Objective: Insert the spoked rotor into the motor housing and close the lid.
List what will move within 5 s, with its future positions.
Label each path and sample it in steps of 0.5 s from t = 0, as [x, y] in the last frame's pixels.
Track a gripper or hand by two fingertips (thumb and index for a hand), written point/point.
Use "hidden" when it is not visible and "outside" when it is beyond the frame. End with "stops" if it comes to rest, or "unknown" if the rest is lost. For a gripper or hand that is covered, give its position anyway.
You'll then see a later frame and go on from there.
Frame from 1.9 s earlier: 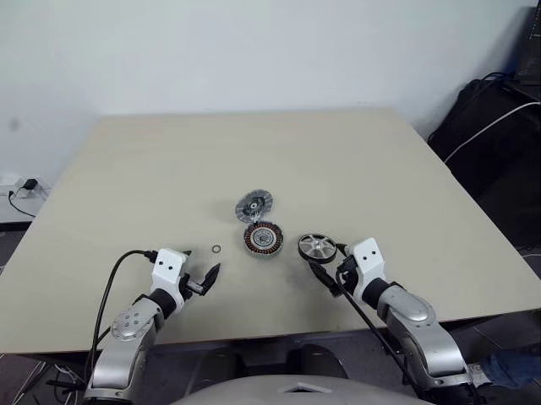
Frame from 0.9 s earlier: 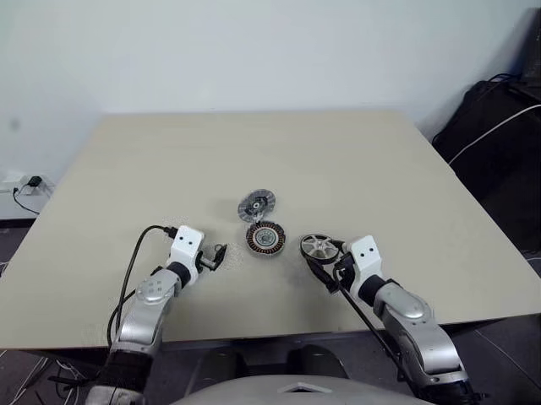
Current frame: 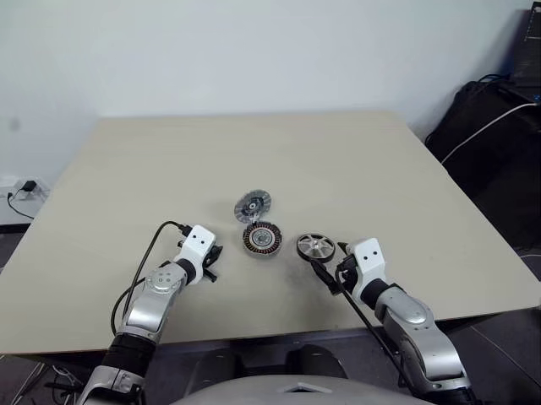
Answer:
small metal ring: [216, 249] [254, 247] [266, 237] [267, 237] [268, 236] [268, 236] [267, 236] [264, 237] hidden hidden hidden
left gripper: [216, 246]/[222, 246] [250, 243]/[256, 247] [265, 234]/[269, 236] [260, 235]/[264, 238] [256, 237]/[260, 240] [245, 243]/[248, 246] [230, 252]/[234, 253] stops
right gripper: [310, 260]/[337, 242] [308, 257]/[336, 240] [304, 255]/[332, 239] [304, 252]/[325, 239] [303, 249]/[318, 239] [291, 237]/[297, 234] [267, 234]/[271, 231] [263, 236]/[267, 233] [257, 234]/[262, 231] [252, 234]/[256, 230] [252, 226]/[257, 223]

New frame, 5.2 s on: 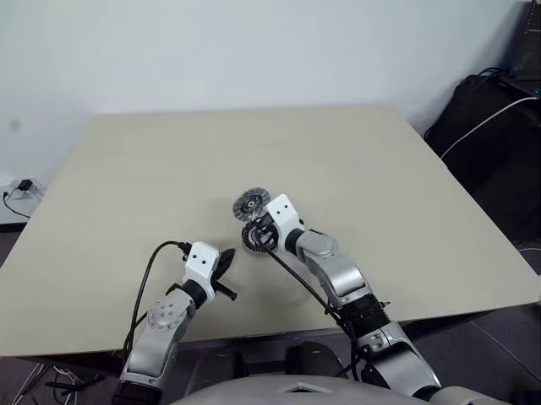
spoked rotor: [314, 246] [314, 246] [314, 246] [315, 246] [318, 247] [318, 247] [317, 247] [315, 248] [316, 248] [299, 241] [265, 232]
right gripper: [253, 223]/[258, 219] [263, 234]/[267, 231] [259, 232]/[263, 229] [264, 233]/[268, 230] [279, 223]/[282, 220] [331, 247]/[332, 243] [332, 249]/[334, 245] [326, 253]/[326, 249] [326, 258]/[327, 253] [309, 250]/[310, 246] [274, 240]/[275, 235]

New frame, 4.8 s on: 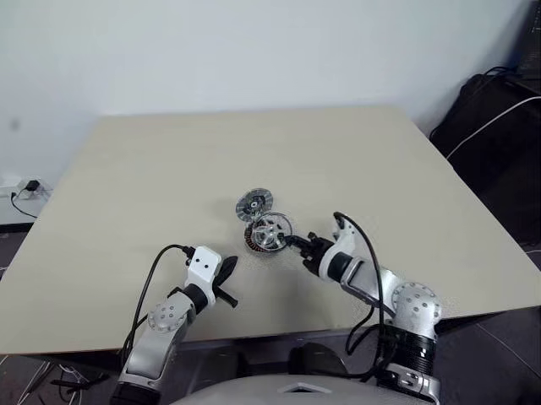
spoked rotor: [272, 232] [252, 231] [258, 229] [261, 234] [262, 233] [260, 240] [262, 241] stops
round gray motor lid: [254, 205] [254, 205] [254, 205] [254, 205] [253, 206] [236, 221] [241, 221] stops
right gripper: [281, 240]/[281, 236] [262, 238]/[263, 234] [270, 236]/[272, 231] [272, 240]/[274, 236] [270, 237]/[271, 232] [280, 228]/[279, 221] [281, 221]/[279, 214] [270, 230]/[272, 222] [263, 240]/[269, 230] [267, 257]/[272, 233] [266, 259]/[268, 228]

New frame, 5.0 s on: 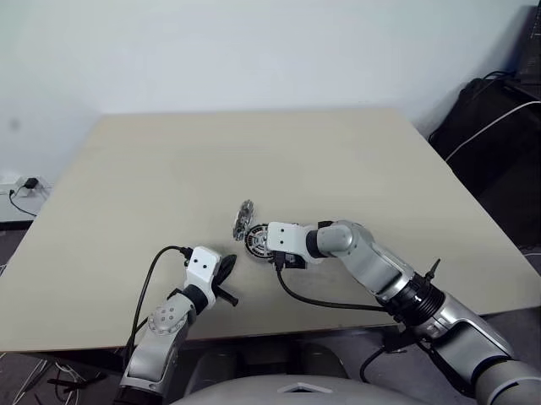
spoked rotor: [264, 241] [270, 241] [276, 241] [283, 249] [282, 256] [281, 257] [283, 257] [287, 255] [280, 251] [295, 246] [297, 238]
motor housing with copper coils: [264, 245] [270, 244] [276, 244] [283, 252] [282, 259] [281, 261] [283, 260] [286, 259] [277, 256] [291, 249] [292, 239]
round gray motor lid: [243, 221] [253, 217] [264, 213] [278, 217] [280, 226] [280, 226] [284, 227] [292, 230] [299, 228] [324, 235] [327, 235]
right gripper: [266, 259]/[267, 228] [269, 258]/[273, 228] [271, 256]/[279, 228] [272, 263]/[284, 236] [264, 271]/[280, 241] [284, 274]/[292, 247] [290, 277]/[295, 247] [287, 277]/[290, 241] [274, 271]/[285, 236] [281, 259]/[292, 230] [277, 249]/[291, 221]

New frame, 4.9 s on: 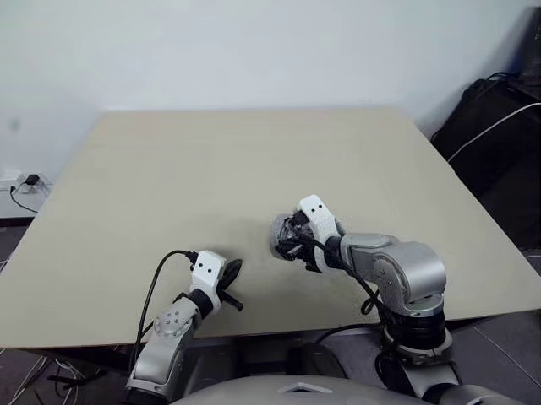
spoked rotor: [296, 236] [301, 243] [299, 246] [287, 244] [285, 245] [283, 246] [282, 247] [283, 250] [284, 253] stops
motor housing with copper coils: [291, 238] [296, 246] [296, 250] [287, 248] [285, 249] [283, 249] [282, 250] [283, 253] stops
round gray motor lid: [326, 233] [330, 241] [330, 241] [319, 229] [315, 231] [312, 233] [307, 233] [299, 227] [291, 222] stops
right gripper: [276, 248]/[290, 219] [281, 253]/[298, 226] [280, 255]/[292, 228] [269, 250]/[277, 232] [269, 213]/[273, 199] [270, 177]/[269, 165] [270, 157]/[267, 147] [268, 164]/[264, 154] [265, 171]/[261, 161] [262, 231]/[263, 214] [279, 268]/[283, 242]
human hand: outside outside outside outside outside outside [333, 262]/[326, 246] [351, 262]/[342, 247] [368, 263]/[359, 248] outside outside

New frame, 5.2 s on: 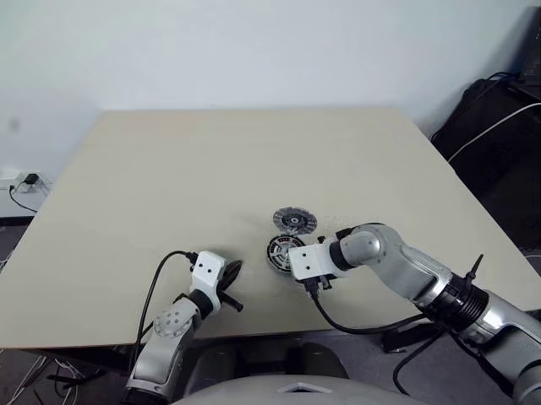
spoked rotor: [287, 253] [289, 253] [292, 262] [296, 273] [286, 264] [279, 265] [276, 263] [279, 263] [279, 263] [281, 264] hidden
motor housing with copper coils: [287, 256] [289, 256] [290, 266] [292, 276] [285, 267] [279, 268] [276, 267] [279, 266] stops
round gray motor lid: [295, 221] [297, 221] [308, 236] [325, 248] [318, 245] [308, 256] [305, 253] [307, 253] [300, 254] [285, 257] [281, 261]
right gripper: [290, 272]/[293, 241] [292, 274]/[293, 240] [291, 283]/[295, 247] [287, 293]/[298, 258] [269, 273]/[275, 245] [241, 251]/[240, 246] [257, 192]/[255, 186] [322, 213]/[326, 204] [312, 255]/[317, 244] [278, 257]/[281, 252] [269, 259]/[272, 254]

